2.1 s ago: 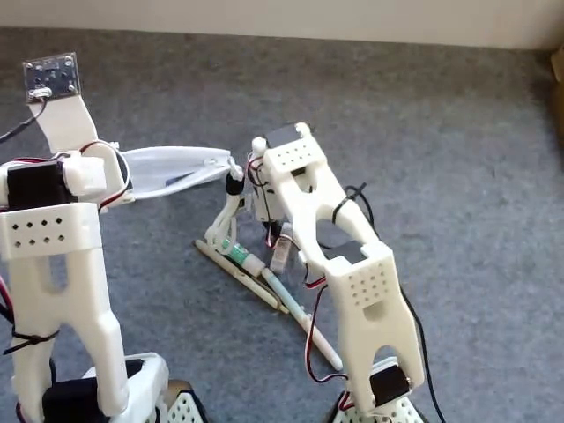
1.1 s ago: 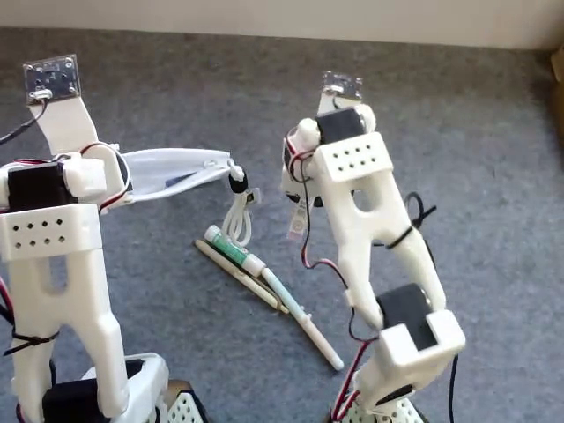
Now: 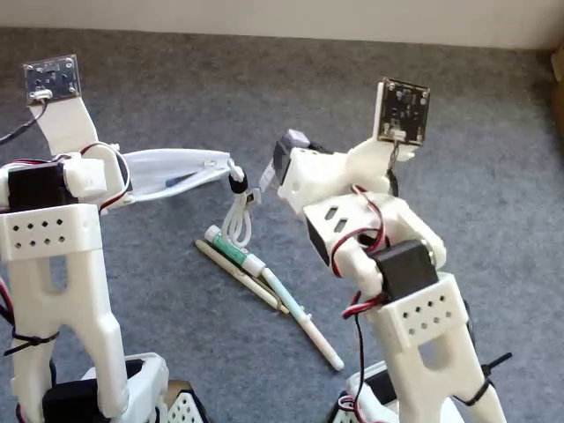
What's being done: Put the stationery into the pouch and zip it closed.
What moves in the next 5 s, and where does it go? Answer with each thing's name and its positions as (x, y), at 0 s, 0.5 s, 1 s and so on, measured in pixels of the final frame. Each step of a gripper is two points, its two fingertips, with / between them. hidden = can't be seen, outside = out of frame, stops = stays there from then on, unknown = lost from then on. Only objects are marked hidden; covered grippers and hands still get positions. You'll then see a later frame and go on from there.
small pale eraser: (282, 161) (238, 164) (194, 167) (169, 171) (174, 178) (158, 183) (150, 185) (150, 185) (149, 185) (147, 184) (144, 184)
right gripper: (284, 140)/(308, 144) (232, 150)/(253, 145) (179, 160)/(198, 146) (148, 167)/(167, 146) (150, 170)/(170, 146) (183, 155)/(204, 133) (240, 172)/(265, 155) (273, 200)/(298, 188) (276, 219)/(300, 208) (276, 246)/(299, 233) (275, 277)/(296, 263)

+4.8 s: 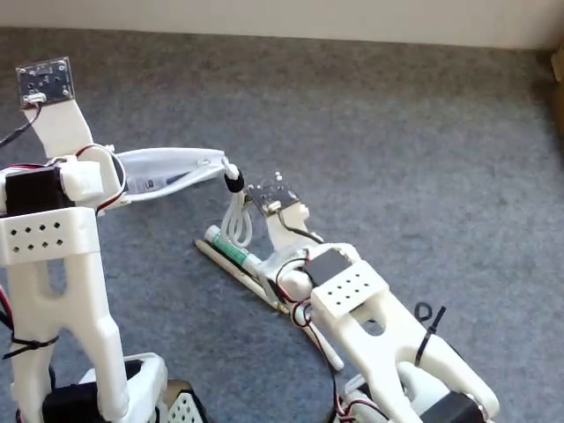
pastel blue and pink pen: (303, 319) (303, 319) (304, 319) (307, 318) (310, 311) (292, 288) (264, 251) (228, 219) (215, 197) (189, 170) (175, 157)
right gripper: (276, 268)/(298, 254) (274, 292)/(294, 278) (278, 293)/(294, 282) (281, 291)/(292, 284) (284, 283)/(294, 276) (259, 259)/(272, 251) (234, 219)/(252, 210) (201, 197)/(219, 185) (200, 175)/(223, 162) (179, 145)/(204, 132) (156, 133)/(178, 120)

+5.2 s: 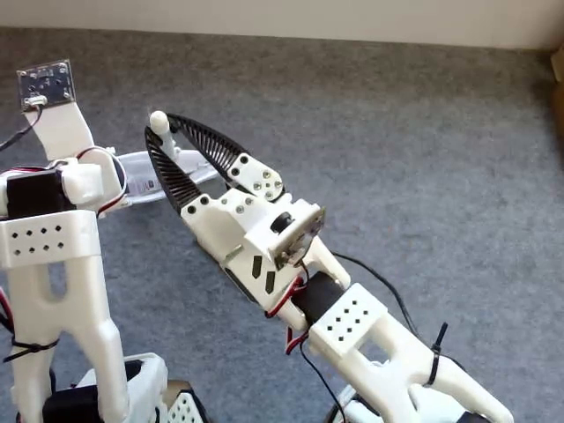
translucent white zipper pouch: (165, 175) (165, 178) (165, 177) (165, 176) (158, 173) (151, 169) stops
small pale eraser: (145, 186) (145, 187) (144, 186) (144, 186) (136, 185) (129, 183) stops
pastel blue and pink pen: (170, 152) (173, 180) (165, 182) (162, 183) (158, 180) (153, 176) stops
left gripper: (119, 191)/(119, 197) (119, 191)/(119, 197) (119, 191)/(119, 197) (119, 191)/(119, 197) (111, 191)/(112, 197) (104, 190)/(105, 196) stops
right gripper: (147, 128)/(167, 115) (154, 150)/(185, 119) (181, 185)/(209, 153) (218, 208)/(247, 182) (245, 219)/(275, 199) (250, 242)/(277, 223) (244, 266)/(268, 247) (239, 272)/(261, 253) (238, 269)/(258, 252) (237, 267)/(255, 251) (240, 265)/(254, 251)

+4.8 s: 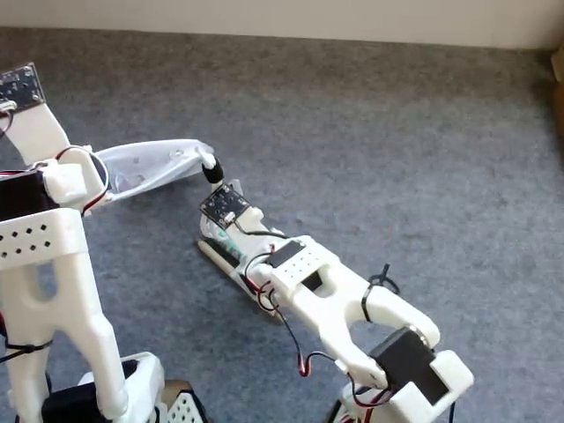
translucent white zipper pouch: (149, 167) (149, 167) (149, 167) (149, 167) (150, 168) (152, 168) (154, 168) (164, 172) (182, 180) stops
pastel blue and pink pen: (151, 174) (151, 174) (151, 174) (151, 174) (152, 175) (154, 175) (156, 175) (165, 177) (182, 179) stops
green and white glue stick: (230, 246) (236, 245) (269, 258) (290, 267) (290, 266) (288, 264) (287, 261) (283, 252) (275, 237) (249, 229) (205, 185)
left gripper: (102, 189)/(103, 196) (102, 189)/(103, 196) (102, 189)/(103, 196) (102, 189)/(103, 196) (103, 189)/(104, 195) (106, 189)/(106, 195) (108, 188)/(109, 194) (118, 189)/(118, 195) (134, 191)/(134, 197) stops
right gripper: (237, 265)/(253, 250) (243, 264)/(256, 251) (272, 271)/(283, 259) (291, 277)/(301, 263) (290, 276)/(301, 262) (287, 273)/(299, 259) (284, 270)/(296, 256) (278, 260)/(292, 246) (264, 243)/(281, 230) (229, 229)/(252, 213) (182, 180)/(209, 161)

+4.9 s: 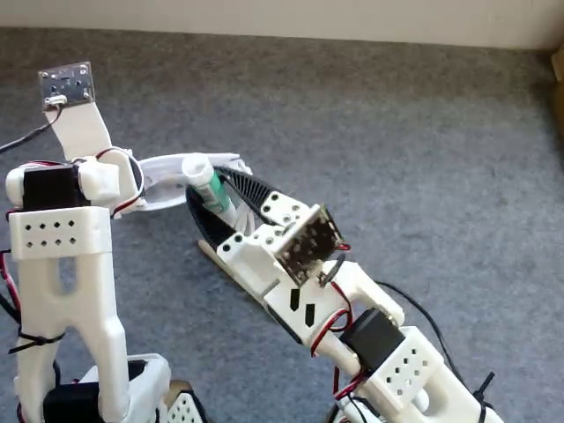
translucent white zipper pouch: (182, 180) (182, 180) (183, 182) (185, 183) (184, 182) (185, 186) (188, 189) (191, 194) (185, 195) (153, 184) (123, 176)
pastel blue and pink pen: (182, 179) (182, 179) (183, 181) (186, 181) (186, 178) (187, 181) (189, 183) (190, 185) (184, 187) (157, 177) (130, 169)
green and white glue stick: (211, 192) (179, 157) (176, 172) (182, 179) (165, 182) (165, 182) (166, 184) (168, 187) (164, 186) (140, 180) (113, 176)
left gripper: (134, 191)/(134, 197) (134, 191)/(134, 197) (135, 191)/(135, 197) (137, 191)/(137, 197) (135, 191)/(135, 197) (135, 192)/(135, 198) (140, 192)/(140, 199) (145, 194)/(145, 200) (138, 193)/(138, 200) (108, 191)/(109, 197) (81, 190)/(83, 196)
right gripper: (189, 187)/(215, 167) (158, 153)/(186, 134) (158, 170)/(181, 153) (166, 183)/(185, 160) (175, 186)/(202, 157) (182, 201)/(207, 174) (189, 213)/(215, 187) (208, 239)/(235, 214) (215, 259)/(241, 234) (224, 283)/(248, 259) (231, 295)/(253, 273)

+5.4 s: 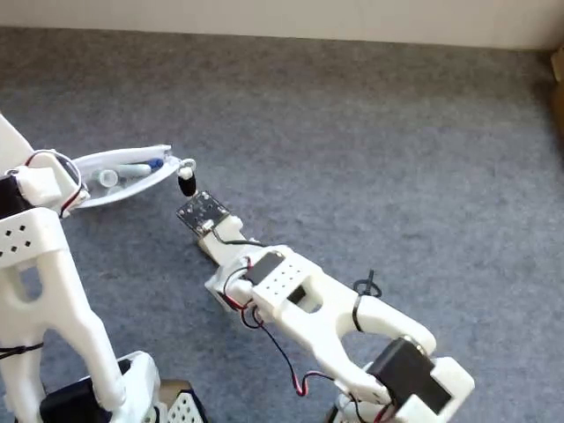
translucent white zipper pouch: (118, 175) (119, 175) (121, 174) (133, 174) (188, 176) (229, 172) (234, 193) stops
small pale eraser: (93, 179) (93, 179) (94, 178) (106, 177) (158, 175) (200, 177) (202, 186) stops
pastel blue and pink pen: (123, 170) (124, 169) (125, 169) (137, 169) (191, 172) (234, 173) (238, 190) stops
green and white glue stick: (105, 177) (105, 177) (106, 177) (117, 177) (171, 174) (218, 176) (219, 188) stops
beige pen: (241, 280) (251, 287) (260, 293) (270, 290) (281, 253) (283, 229) (282, 231) (280, 219) (261, 209) (241, 199) (226, 190)
left gripper: (76, 190)/(78, 197) (77, 190)/(79, 196) (79, 189)/(81, 195) (89, 188)/(91, 194) (136, 188)/(137, 194) (179, 191)/(178, 197) stops
right gripper: (235, 287)/(253, 270) (245, 292)/(259, 278) (254, 297)/(264, 286) (263, 291)/(271, 283) (267, 245)/(280, 238) (271, 221)/(286, 213) (269, 226)/(288, 217) (267, 221)/(302, 208) (247, 207)/(275, 195) (227, 194)/(248, 182) (211, 182)/(227, 172)

